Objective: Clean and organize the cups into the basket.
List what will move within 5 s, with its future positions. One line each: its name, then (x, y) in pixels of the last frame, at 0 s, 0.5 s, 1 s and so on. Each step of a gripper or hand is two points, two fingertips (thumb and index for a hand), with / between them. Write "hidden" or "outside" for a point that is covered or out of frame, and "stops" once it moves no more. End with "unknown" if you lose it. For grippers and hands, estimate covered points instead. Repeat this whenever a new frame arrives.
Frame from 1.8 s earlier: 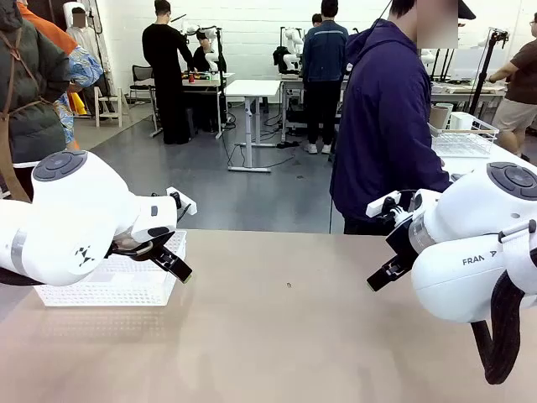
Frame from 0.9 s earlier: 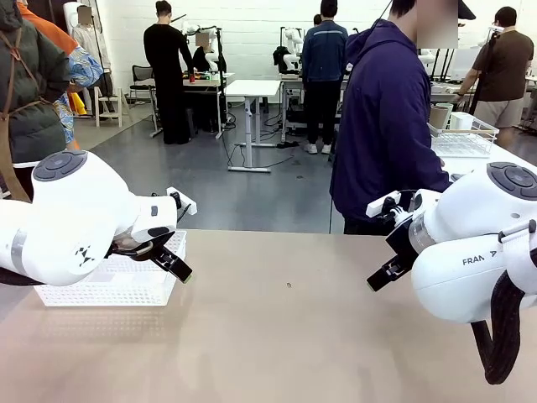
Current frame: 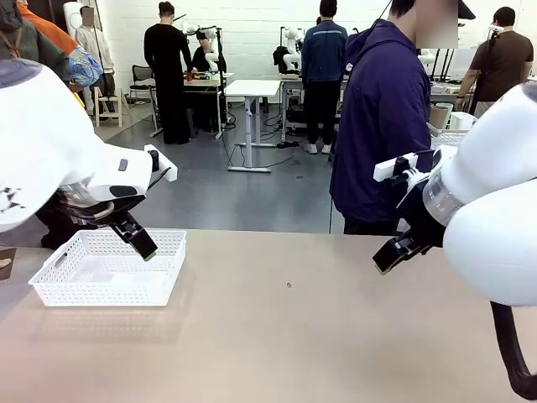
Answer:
blue cloth: hidden hidden hidden hidden hidden (461, 106) (469, 100) (473, 102) (470, 120) (462, 122) (462, 126)
robot's left gripper: (150, 255)/(123, 228) (141, 256)/(113, 227) (153, 253)/(129, 235) (97, 185)/(104, 205) outside outside outside stops
robot's right gripper: (415, 251)/(378, 269) (434, 246)/(390, 266) (426, 248)/(385, 252) (496, 224)/(491, 184) outside outside outside stops

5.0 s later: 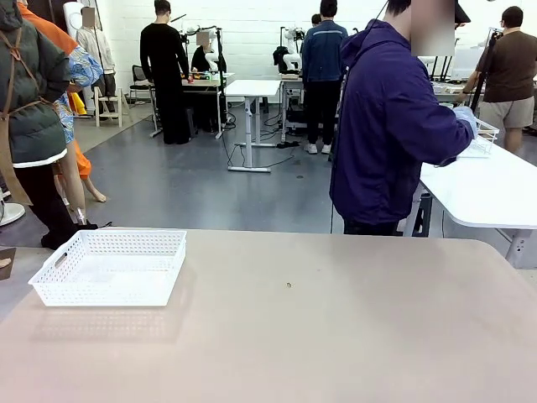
tall brown cup: hidden hidden hidden (475, 128) (472, 123) (467, 120) (467, 133) (453, 193) (426, 269) (427, 284) (427, 284)
blue cloth: (462, 126) (466, 111) (477, 121) (475, 135) (472, 147) (484, 165) (499, 184) (495, 186) (496, 186) (497, 186) (503, 182)
hand on the left: outside outside (458, 105)/(461, 99) (459, 117)/(467, 112) (459, 120)/(467, 110) (455, 118)/(463, 101) (454, 127)/(459, 111) (452, 150)/(454, 147) (444, 172)/(445, 183) (446, 175)/(445, 187) outside
hand on the right: outside outside outside outside outside outside (472, 170)/(469, 177) (446, 192)/(454, 206) (407, 258)/(406, 288) (416, 265)/(404, 293) (467, 212)/(466, 229)

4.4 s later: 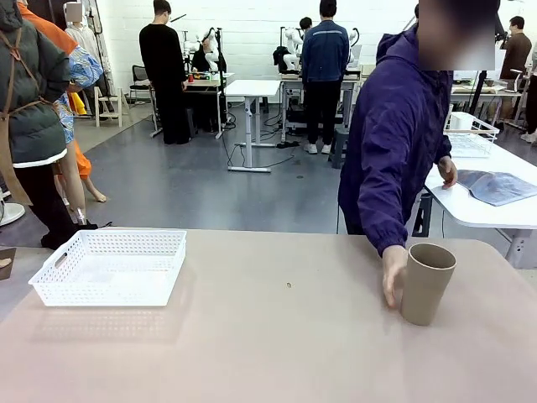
tall brown cup: hidden hidden hidden hidden hidden (456, 92) (459, 113) (459, 139) (467, 142) (474, 142) hidden
blue cloth: (496, 186) (502, 183) (508, 180) (495, 154) (483, 128) (488, 101) (467, 131) (463, 160) (466, 160) (474, 155) (486, 140)
hand on the left: (446, 175)/(445, 187) outside outside outside outside (453, 97)/(448, 89) (452, 109)/(461, 104) (461, 128)/(466, 128) (463, 130)/(471, 128) (464, 130)/(473, 129) (457, 122)/(460, 125)
hand on the right: (405, 276)/(392, 306) (457, 222)/(454, 241) (508, 169)/(516, 177) outside outside outside (477, 112)/(485, 109) (476, 149)/(482, 154) (477, 151)/(484, 157) (477, 153)/(484, 158) outside
robot's left gripper: outside outside (12, 195)/outside (51, 242)/(11, 237) (47, 238)/(7, 233) (41, 236)/(0, 232) stops
robot's right gripper: outside outside outside outside outside (512, 295)/outside (488, 309)/(526, 335) (463, 304)/(495, 329) (459, 278)/(479, 303) (456, 274)/(474, 299) (455, 275)/(474, 300)

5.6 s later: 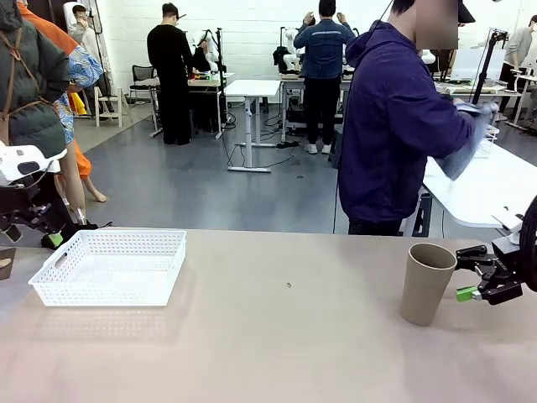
tall brown cup: (427, 284) (424, 286) (421, 288) (419, 289) (418, 289) stops
tall brown cup: hidden hidden hidden hidden (472, 106) (475, 117) (483, 119) (488, 116) (486, 109) (478, 102) hidden
blue cloth: (465, 138) (467, 127) (469, 116) (471, 114) (472, 127) (473, 141) (474, 144) (471, 138) (466, 127) (463, 126) (484, 123)
hand on the left: (457, 105)/(463, 102) outside outside outside outside (470, 106)/(492, 104) (479, 107)/(498, 112) (485, 109)/(496, 115) (493, 118)/(501, 122) (486, 112)/(493, 106) outside
hand on the right: outside outside outside (466, 108)/(476, 107) (471, 119)/(480, 121) (480, 125)/(489, 125) (482, 132)/(491, 132) (482, 134)/(490, 137) outside outside (485, 118)/(498, 109)
robot's left gripper: (53, 244)/(14, 240) (61, 244)/(22, 241) (67, 253)/(29, 250) (66, 257)/(28, 254) (65, 261)/(27, 258) (66, 269)/(28, 266) (67, 277)/(30, 274) (64, 282)/(39, 280) (62, 283)/(42, 282) (53, 283)/(50, 283) (53, 282)/(50, 282)
robot's right gripper: (438, 271)/(454, 295) (431, 274)/(449, 300) (417, 281)/(436, 308) (408, 279)/(428, 305) (400, 275)/(418, 301) (396, 278)/(414, 305) (396, 279)/(414, 305) (396, 289)/(402, 298) (396, 286)/(405, 301) (396, 281)/(411, 305) (396, 286)/(405, 301)

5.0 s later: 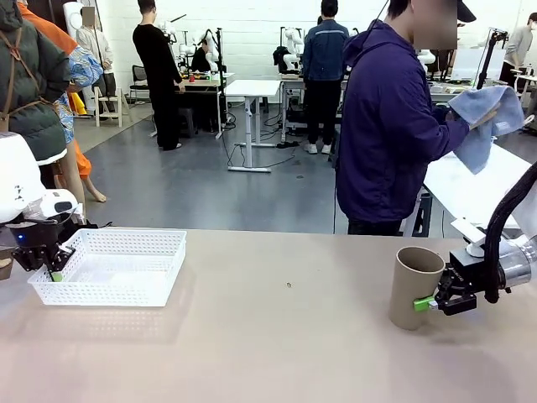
white plastic basket: (114, 268) (142, 268) (169, 268) (206, 276) (241, 285) (253, 288) stops
tall brown cup: (415, 288) (433, 242) (452, 196) (456, 181) (456, 175) (453, 176) (428, 184) (331, 219) (304, 233) (302, 237) (289, 250)
blue cloth: (484, 123) (491, 124) (497, 126) (483, 126) (470, 126) (478, 127) (479, 129) (463, 151) (458, 160) (466, 153) (485, 168)
hand on the left: outside outside (465, 118)/(472, 104) (460, 113)/(466, 104) (455, 107)/(460, 103) outside outside outside outside outside outside
hand on the right: (485, 118)/(498, 109) (487, 125)/(498, 121) (488, 133)/(498, 132) outside outside outside outside (484, 127)/(490, 129) (480, 135)/(486, 136) (471, 143)/(477, 148) (479, 160)/(486, 167)
robot's left gripper: (53, 282)/(50, 282) (68, 278)/(65, 278) (104, 280)/(101, 280) (144, 287)/(142, 286) (178, 294)/(175, 294) (190, 302)/(187, 302) stops
robot's right gripper: (396, 286)/(405, 301) (409, 253)/(422, 276) (433, 193)/(443, 212) (439, 165)/(447, 181) (437, 173)/(445, 189) (438, 173)/(445, 188) (409, 173)/(415, 191) (314, 213)/(313, 236) (301, 230)/(300, 252) (303, 233)/(302, 255) (277, 249)/(278, 272)

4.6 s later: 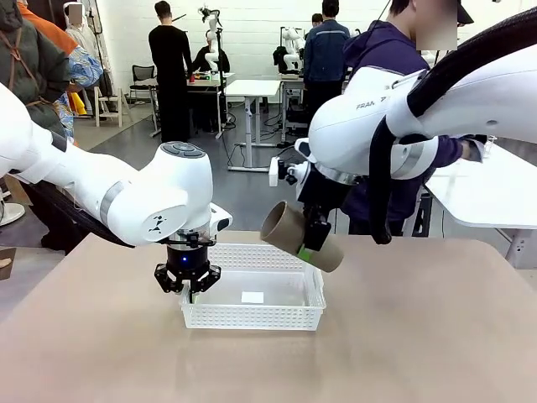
tall brown cup: (301, 238) (286, 253) (275, 269) (278, 286) (279, 296) stops
tall brown cup: hidden hidden hidden hidden hidden hidden (480, 164) (480, 165) (470, 191) (454, 233) (439, 275)
blue cloth: (468, 151) (489, 172) (505, 189) (503, 192) (499, 192) (492, 187) (479, 178) (469, 173) (467, 172) (468, 170) (469, 168)
hand on the right: (469, 145)/(475, 151) (482, 164)/(488, 171) (492, 179)/(499, 187) outside outside (457, 170)/(466, 177) (468, 169)/(481, 174) (471, 168)/(488, 174) (468, 174)/(487, 182) (470, 183)/(488, 191) (472, 191)/(488, 200)
robot's right gripper: (299, 235)/(299, 257) (273, 252)/(274, 275) (274, 267)/(274, 288) (278, 286)/(279, 308) (280, 281)/(282, 304) (321, 195)/(316, 218) (429, 227)/(436, 259) (513, 239)/(526, 273) (529, 233)/outside stops

